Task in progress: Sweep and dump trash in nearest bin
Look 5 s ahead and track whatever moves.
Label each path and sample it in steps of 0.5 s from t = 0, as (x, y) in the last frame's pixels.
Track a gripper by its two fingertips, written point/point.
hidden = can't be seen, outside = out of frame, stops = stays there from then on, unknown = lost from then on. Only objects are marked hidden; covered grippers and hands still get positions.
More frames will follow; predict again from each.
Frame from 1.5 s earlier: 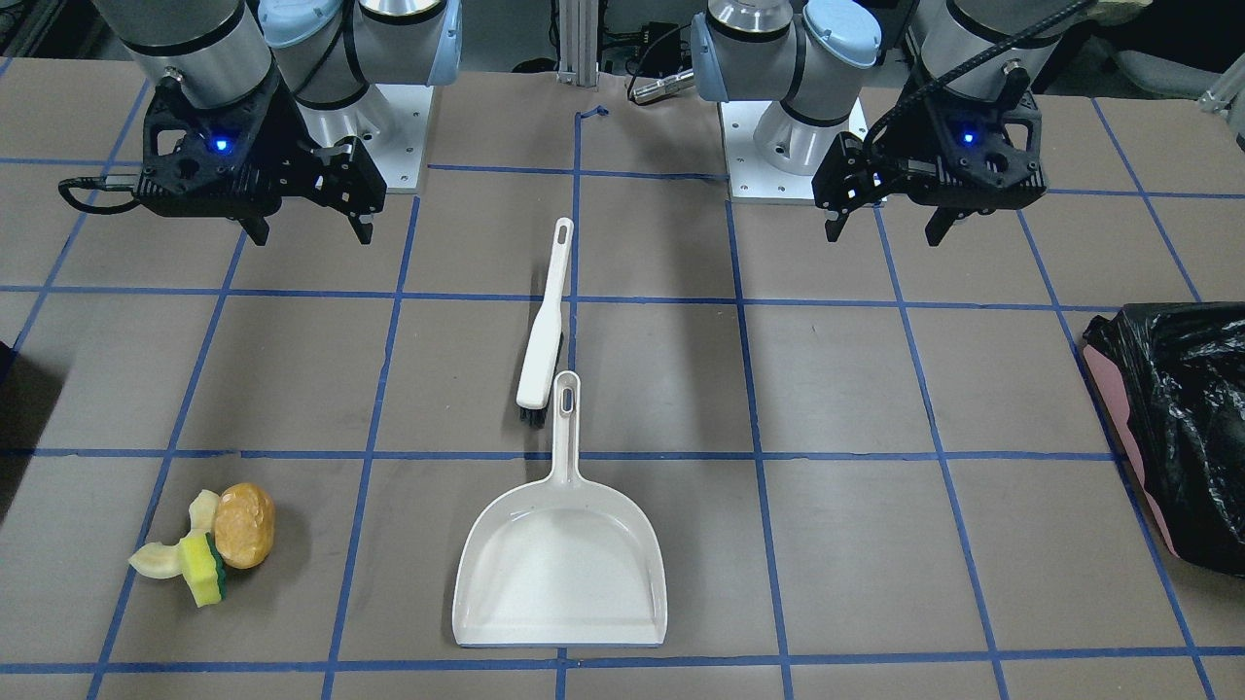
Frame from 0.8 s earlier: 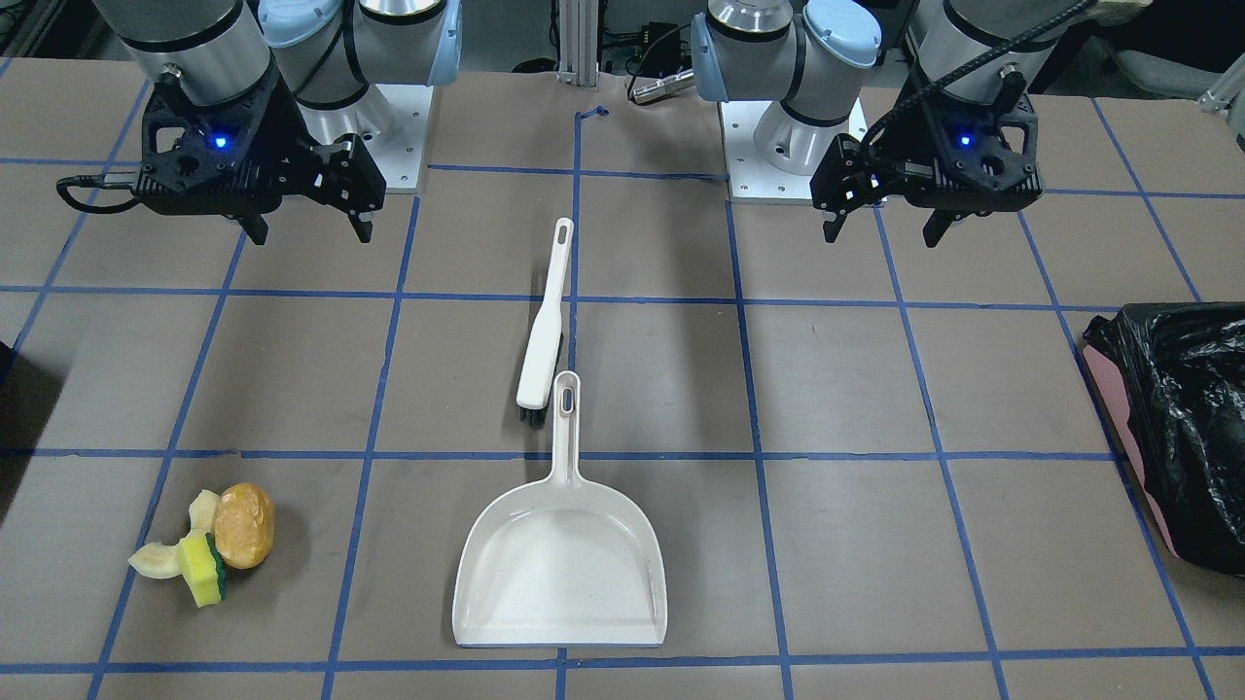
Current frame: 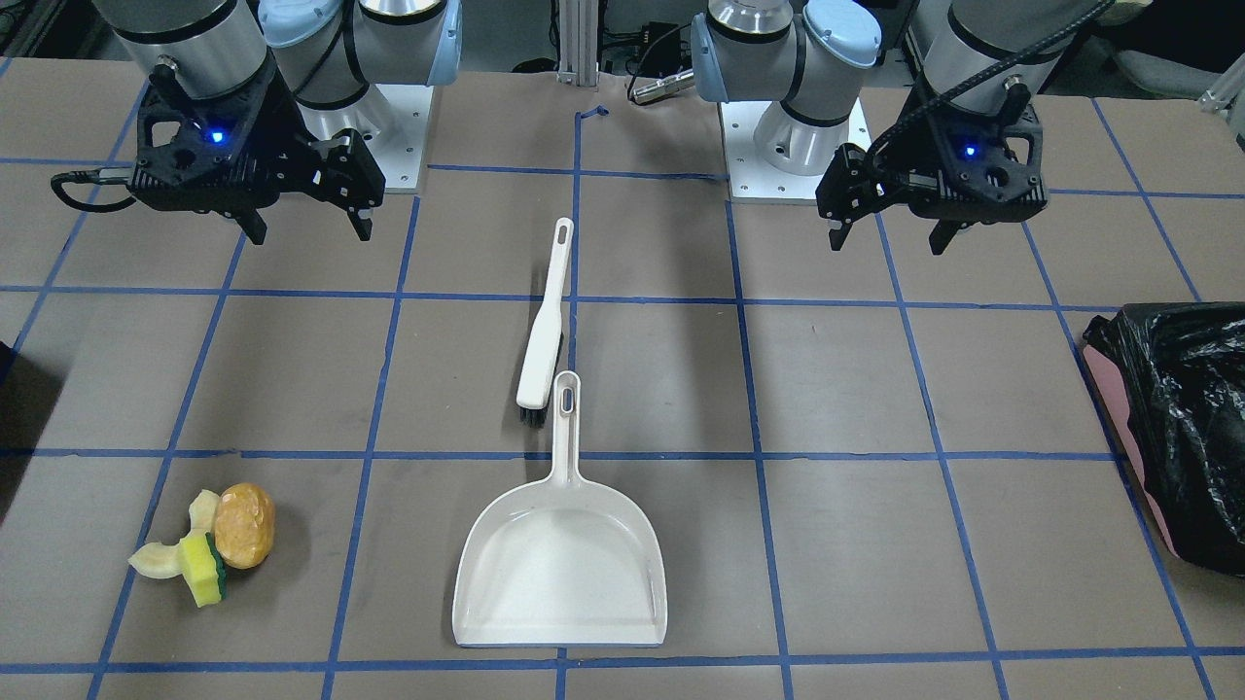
robot's left gripper: (930, 247)/(838, 245) (928, 252)/(837, 250) (905, 254)/(818, 252) (802, 245)/(721, 239) (710, 223)/(635, 215) (642, 231)/(574, 222) (614, 232)/(552, 224) (596, 238)/(536, 231) (585, 250)/(530, 242) (582, 251)/(538, 246) (567, 251)/(548, 250)
robot's right gripper: (366, 237)/(270, 240) (363, 247)/(265, 250) (378, 266)/(282, 271) (420, 319)/(324, 327) (516, 395)/(422, 405) (583, 423)/(498, 433) (603, 424)/(532, 434) (591, 415)/(524, 423) (593, 413)/(528, 421) (592, 417)/(533, 423) (590, 418)/(540, 422)

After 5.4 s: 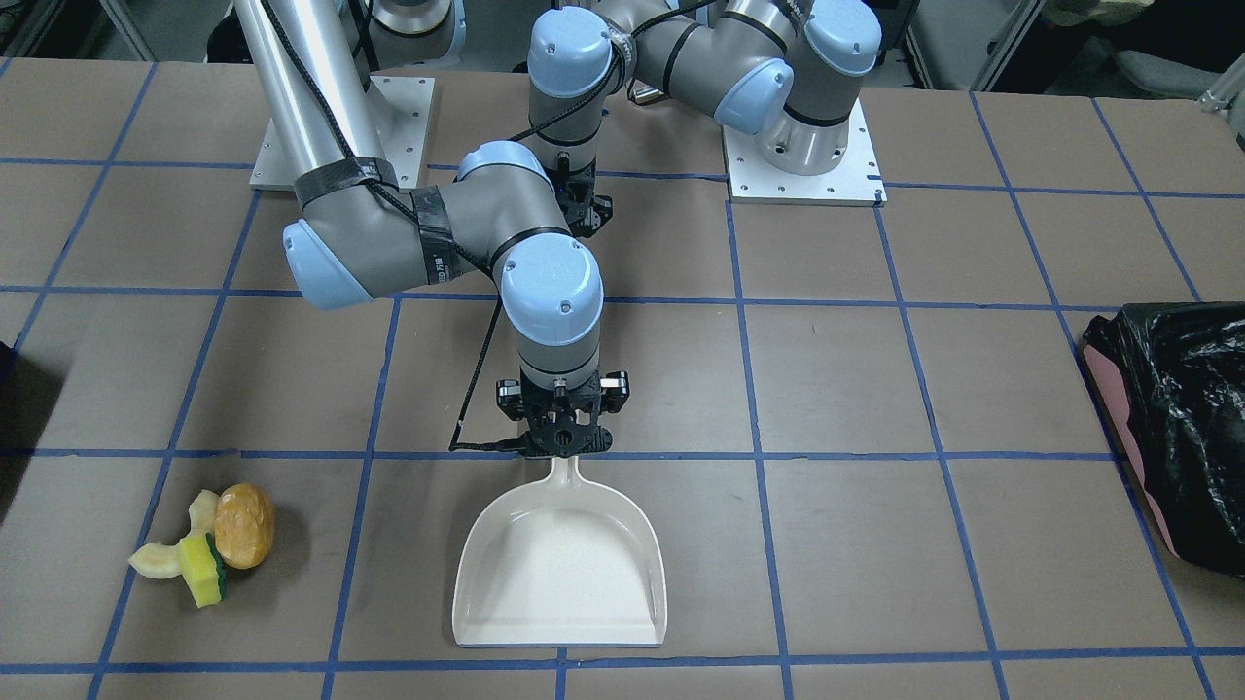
white hand brush: hidden hidden (589, 323) (610, 319) (637, 365) (663, 414) (690, 463) (596, 506) (491, 550) (385, 593) (350, 578)
white dustpan: (560, 552) (564, 552) (568, 553) (561, 558) (456, 550) (348, 542) (239, 533) (176, 518) (118, 502) (60, 486) (46, 486)
robot's left gripper: (567, 253)/(548, 252) (590, 257)/(571, 257) (601, 245)/(582, 245) (616, 231)/(597, 233) (649, 250)/(630, 253) (682, 288)/(661, 293) (670, 339)/(647, 344) (617, 407)/(592, 411) (501, 446)/(476, 448) (417, 461)/(392, 460) (370, 449)/(345, 447)
robot's right gripper: (591, 417)/(544, 420) (590, 419)/(549, 421) (583, 421)/(557, 421) (582, 421)/(555, 421) (524, 412)/(494, 411) (352, 393)/(318, 397) (205, 386)/(172, 401) (64, 367)/(34, 388) outside outside outside

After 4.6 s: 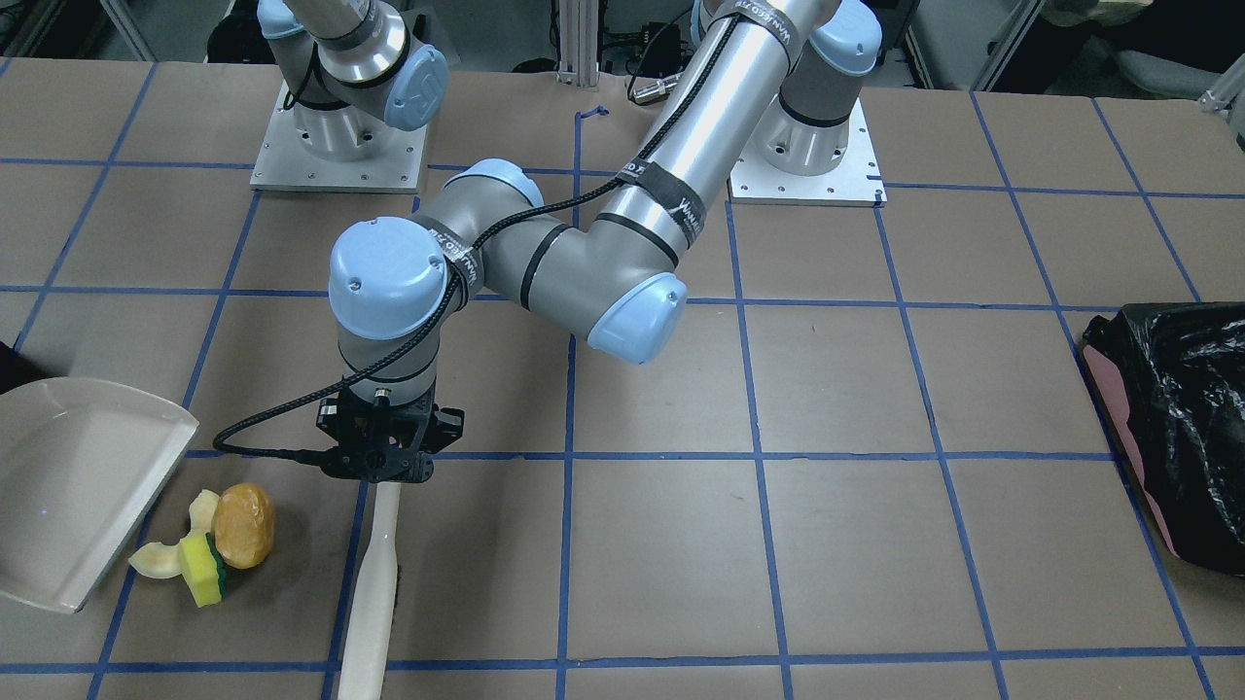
white hand brush: (372, 599) (347, 575) (322, 551) (310, 534) (302, 524) (293, 520) (276, 515) (225, 500) (174, 486) (163, 488) (208, 511)
white dustpan: (53, 484) (46, 487) (38, 489) (45, 497) (58, 502) (78, 503) (94, 504) stops
orange-brown potato: (245, 525) (245, 525) (245, 525) (245, 525) (247, 524) (251, 521) (244, 520) (187, 526) (130, 531) (100, 540) (105, 553)
yellow-green sponge: (202, 568) (202, 568) (202, 568) (202, 568) (205, 567) (213, 565) (218, 566) (209, 575) (200, 584) (192, 592) (184, 600)
pale curved fruit slice: (181, 542) (181, 542) (181, 542) (181, 542) (185, 541) (196, 536) (205, 533) stops
robot's left gripper: (409, 461)/(384, 460) (367, 446)/(342, 445) (352, 430)/(327, 429) (340, 417)/(316, 416) (338, 410)/(314, 410) (329, 403)/(305, 404) (301, 408)/(276, 408) (244, 406)/(218, 406) (194, 386)/(167, 385) (182, 353)/(154, 351) (284, 381)/(259, 379)

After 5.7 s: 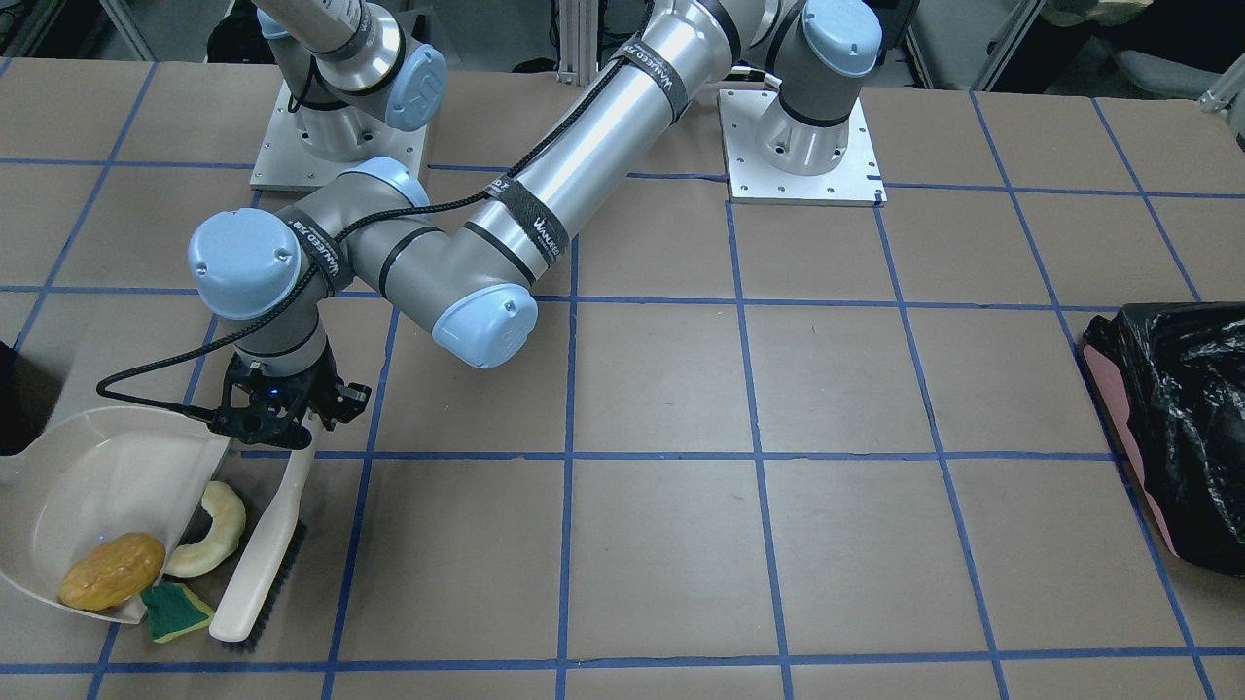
white hand brush: (268, 542) (258, 555) (248, 567) (238, 579) (199, 544) (146, 504) (196, 511) (282, 533) (373, 535) (480, 472) (555, 422)
white dustpan: (93, 507) (93, 507) (92, 506) (91, 506) (91, 506) (94, 506) (102, 509) (110, 514) (107, 514) (66, 500) (39, 490)
orange-brown potato: (113, 570) (113, 569) (114, 568) (115, 568) (110, 546) (75, 539) (70, 542) (78, 547) (73, 546) (30, 528) (0, 515)
yellow-green sponge: (175, 611) (174, 611) (173, 611) (171, 611) (134, 595) (100, 583) (101, 580) (113, 581) (108, 578) (51, 566) (12, 558)
pale curved fruit slice: (212, 533) (212, 533) (212, 534) (212, 535) (204, 513) (125, 500) (113, 501) (128, 505) (129, 505) (83, 494) (53, 486)
robot's left gripper: (332, 427)/(310, 423) (327, 445)/(304, 439) (327, 462)/(305, 457) (312, 464)/(290, 459) (272, 433)/(249, 428) (222, 387)/(198, 381) (222, 367)/(198, 360) (290, 372)/(266, 366) (434, 401)/(408, 397) (550, 345)/(527, 342) (587, 308)/(567, 305)

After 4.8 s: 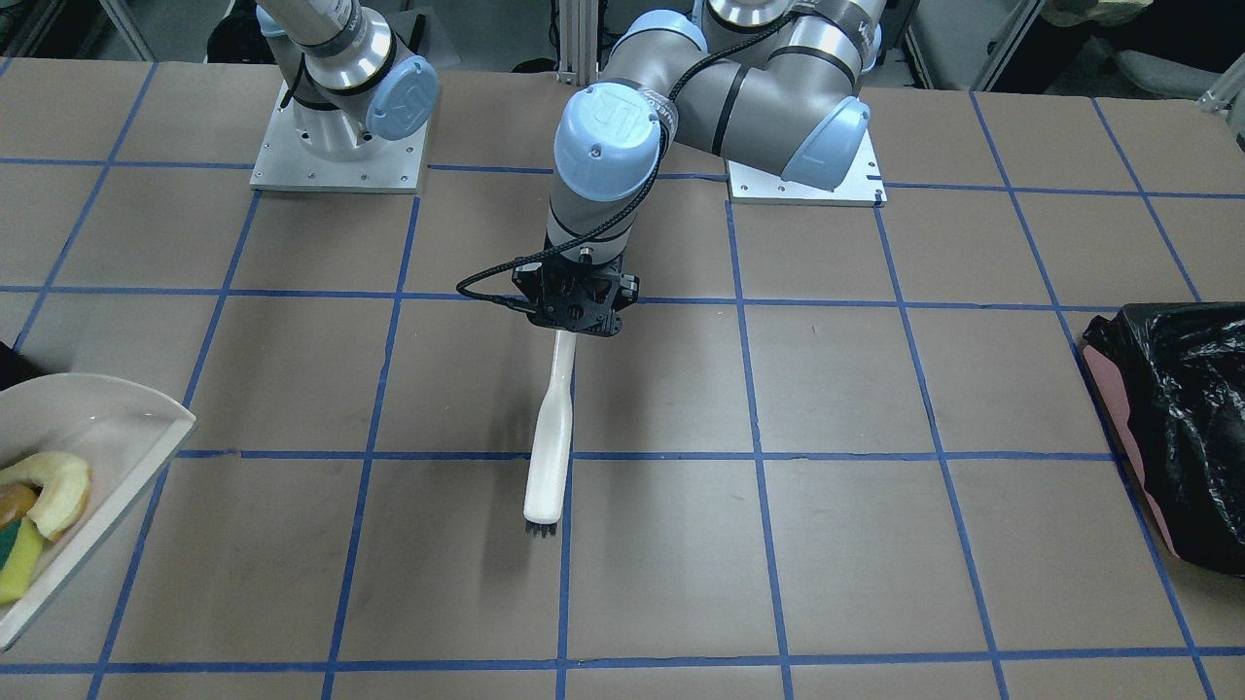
white hand brush: (552, 430) (561, 405) (570, 381) (579, 357) (579, 353) (578, 350) stops
robot's left gripper: (579, 321)/(558, 318) (604, 283)/(585, 280) (610, 270)/(590, 267) (605, 262)/(586, 260) (604, 260)/(585, 258) (605, 260)/(582, 257) (611, 267)/(551, 257) (652, 289)/(572, 281) (845, 330)/(757, 334) (900, 313)/(809, 319) (909, 297)/(817, 296)

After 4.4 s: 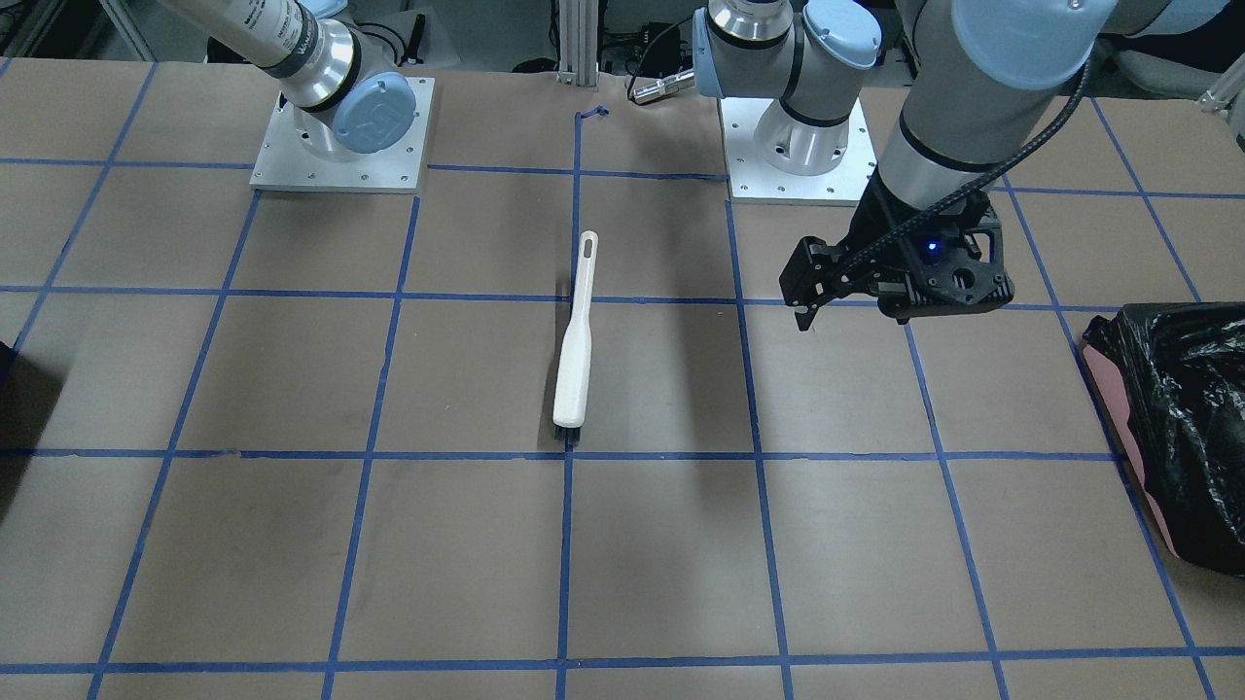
white dustpan: hidden hidden hidden hidden hidden (285, 657) (423, 621) (498, 593) (537, 569) (570, 548) (566, 549)
robot's left gripper: (894, 317)/(804, 323) (908, 298)/(816, 296) (902, 295)/(810, 293) (880, 284)/(791, 279) (888, 277)/(799, 273) stops
robot's right gripper: outside outside outside outside outside (251, 497)/(213, 509) (438, 463)/(405, 466) (547, 412)/(517, 413) (568, 395)/(540, 397) (573, 409)/(545, 412) (569, 410)/(542, 414)

